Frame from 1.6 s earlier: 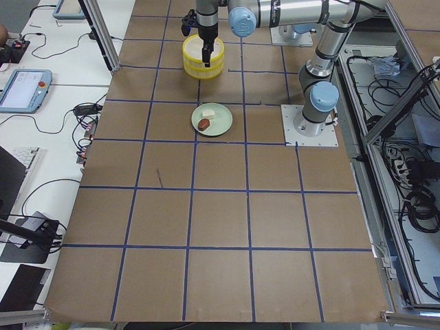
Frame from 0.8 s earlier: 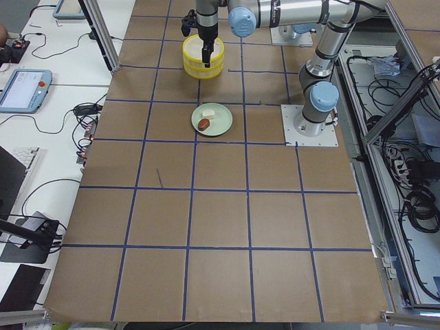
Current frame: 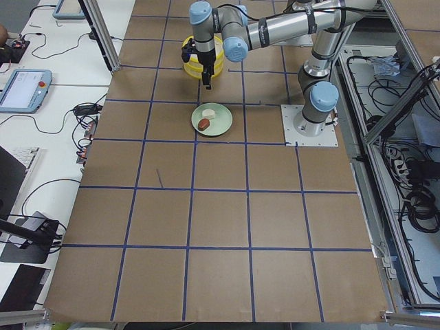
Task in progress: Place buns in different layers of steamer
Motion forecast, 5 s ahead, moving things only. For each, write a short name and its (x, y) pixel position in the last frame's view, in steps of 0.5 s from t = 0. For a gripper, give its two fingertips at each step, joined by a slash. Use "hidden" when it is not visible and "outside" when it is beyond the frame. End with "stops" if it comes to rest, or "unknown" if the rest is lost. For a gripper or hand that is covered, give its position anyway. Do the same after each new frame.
white bun: (208, 114) (208, 114) (208, 114) (208, 114) (208, 113) (207, 112) (206, 101) (205, 83) (204, 65) (203, 58) (203, 59)
yellow steamer layer with white liner: (203, 52) (203, 52) (203, 52) (203, 52) (202, 51) (201, 51) (200, 42) (200, 28) (200, 13) (200, 7) (201, 7)
robot's left gripper: (209, 90)/(212, 76) (209, 107)/(208, 93) (210, 113)/(208, 99) (210, 115)/(208, 104) (210, 115)/(209, 108) (209, 113)/(209, 111) (208, 108)/(208, 107) (206, 91)/(206, 90) (204, 63)/(204, 63) (201, 55)/(201, 55) (199, 58)/(196, 49)
robot's right gripper: (199, 5)/outside (197, 27)/(198, 18) (202, 38)/(203, 29) (203, 40)/(203, 34) (203, 40)/(203, 36) (203, 37)/(203, 36) (202, 29)/(202, 28) (200, 5)/(200, 4) outside stops

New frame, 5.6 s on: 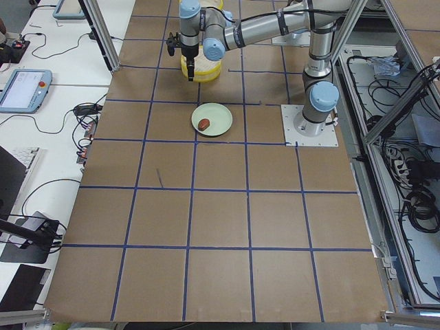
brown bun: (203, 124) (203, 124) (203, 124) (203, 124) (204, 125) (205, 125) (205, 119) (205, 100) (205, 81) (203, 66) (201, 55)
yellow steamer layer with white liner: (201, 6) (199, 13) (197, 21) (192, 37) (193, 44) (195, 48) (197, 51) (198, 52) stops
robot's left gripper: (191, 81)/(190, 68) (202, 102)/(200, 89) (209, 113)/(206, 101) (208, 121)/(205, 110) (205, 123)/(203, 113) (206, 123)/(206, 120) (207, 123)/(207, 122) (211, 108)/(210, 107) (208, 80)/(208, 79) (204, 65)/(203, 65) (203, 51)/(202, 50)
robot's right gripper: outside outside (200, 7)/(200, 7) (196, 26)/(196, 25) (196, 34)/(196, 33) (199, 37)/(199, 36) (201, 37)/(202, 36) (203, 38)/(203, 37) stops

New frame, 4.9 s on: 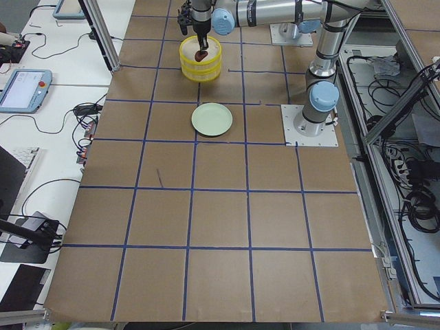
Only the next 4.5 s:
brown bun: (201, 56) (201, 51) (201, 47) stops
robot's left gripper: (203, 55)/(203, 54) (203, 46)/(203, 45) (202, 41)/(202, 40) (201, 41)/(200, 33) (200, 45)/(198, 28) (199, 59)/(199, 43) (207, 64)/(205, 49) (212, 64)/(210, 49) stops
robot's right gripper: (204, 39)/(204, 38) (205, 39)/(205, 38) (202, 36)/(204, 27) (202, 9)/outside (204, 3)/outside (204, 3)/outside (204, 3)/outside (204, 2)/outside outside outside

